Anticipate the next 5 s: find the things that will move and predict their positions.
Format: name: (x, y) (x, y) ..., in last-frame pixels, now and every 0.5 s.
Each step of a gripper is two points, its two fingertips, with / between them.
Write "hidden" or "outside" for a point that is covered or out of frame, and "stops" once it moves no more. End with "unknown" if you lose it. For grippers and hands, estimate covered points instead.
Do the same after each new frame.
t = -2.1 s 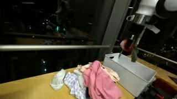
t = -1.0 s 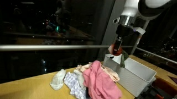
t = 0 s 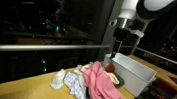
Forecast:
pink garment: (100, 83) (100, 83) (101, 83) (102, 84) (102, 84) (104, 83) (103, 81) (104, 76) (112, 64) (127, 48) (141, 32)
peach garment: (99, 73) (99, 73) (99, 73) (99, 72) (99, 72) (101, 72) (103, 70) (109, 64) (121, 51) (138, 34) (154, 17)
light grey towel: (87, 80) (87, 80) (87, 80) (88, 79) (88, 79) (90, 79) (90, 79) stops
navy garment: (100, 83) (100, 83) (100, 83) (100, 83) (100, 82) (101, 81) (102, 80) (102, 80) stops
lilac checkered garment: (83, 87) (83, 87) (83, 87) (84, 87) (84, 86) (86, 86) stops
gripper: (113, 53)/(113, 57) (107, 55)/(108, 62) (102, 61)/(103, 68) (100, 69)/(101, 77) (100, 73)/(100, 78) (103, 72)/(103, 73) (106, 68)/(106, 69) (107, 59)/(107, 60) (122, 42)/(122, 42) (145, 20)/(146, 20) (157, 7)/(158, 7)

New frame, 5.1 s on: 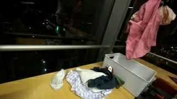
gripper: (156, 9)/(156, 9) (144, 32)/(144, 32) (137, 43)/(137, 44) (136, 45)/(137, 46) (133, 45)/(135, 47) (122, 48)/(124, 51) (109, 55)/(112, 62) (100, 59)/(103, 67) (96, 62)/(98, 70) (92, 72)/(93, 80) (91, 77)/(92, 85)

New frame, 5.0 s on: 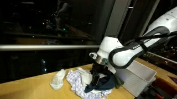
red plush radish with green leaves: (114, 76) (114, 76) (114, 76) (115, 77) (115, 79) (116, 80) stops
light grey towel: (92, 80) (93, 78) (96, 75) (101, 65) (115, 47) (134, 32) (150, 19) (154, 14) (156, 11) (157, 9) (158, 8)
navy garment: (103, 81) (103, 80) (105, 78) (108, 75) (114, 67) (122, 60) (129, 54) (134, 54) (137, 49) (140, 44) (143, 42)
lilac checkered garment: (87, 86) (88, 85) (89, 84) stops
gripper: (91, 77)/(92, 85) (93, 77)/(93, 82) (98, 75)/(98, 76) (104, 65)/(104, 66) (119, 46)/(119, 47) (141, 28)/(142, 28) (155, 16)/(155, 17) (160, 12)/(161, 12) (169, 4)/(169, 4) (166, 2)/(166, 1) outside

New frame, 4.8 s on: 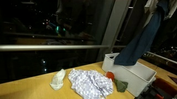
light grey towel: (158, 7) (158, 9) (157, 12) (149, 25) (139, 42) (127, 68) stops
navy garment: (142, 41) (145, 43) (146, 45) (140, 51) (134, 59) (129, 69) stops
gripper: outside outside (164, 8)/(164, 7) (154, 23)/(154, 23) (146, 36)/(146, 37) (145, 41)/(146, 43) (132, 44)/(135, 49) (116, 46)/(118, 52) (107, 55)/(111, 62) (108, 64)/(113, 71) (109, 67)/(114, 74)

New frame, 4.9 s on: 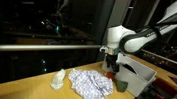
red plush radish with green leaves: (116, 81) (116, 81) (116, 81) (112, 75) (119, 55) (134, 51) (137, 55) (135, 62) (133, 69) stops
gripper: (109, 67)/(114, 74) (107, 69)/(113, 76) (107, 74)/(110, 78) (107, 67)/(108, 67) (116, 47)/(116, 47) (135, 41)/(135, 41) (139, 46)/(140, 49) (135, 43)/(138, 49) (118, 40)/(120, 46) (104, 45)/(104, 51) (96, 58)/(97, 64)

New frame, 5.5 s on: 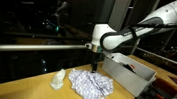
lilac checkered garment: (90, 83) (90, 83) (90, 83) (91, 83) (92, 82) (97, 75) (103, 67) (117, 50) (137, 40) (151, 36) (148, 34)
gripper: (92, 66)/(93, 73) (92, 68)/(93, 75) (92, 69)/(93, 76) (93, 75)/(94, 82) (93, 76)/(93, 81) (98, 71)/(98, 72) (110, 53)/(110, 53) (125, 35)/(125, 35) (148, 22)/(148, 22) (158, 19)/(158, 19) (159, 16)/(159, 16)

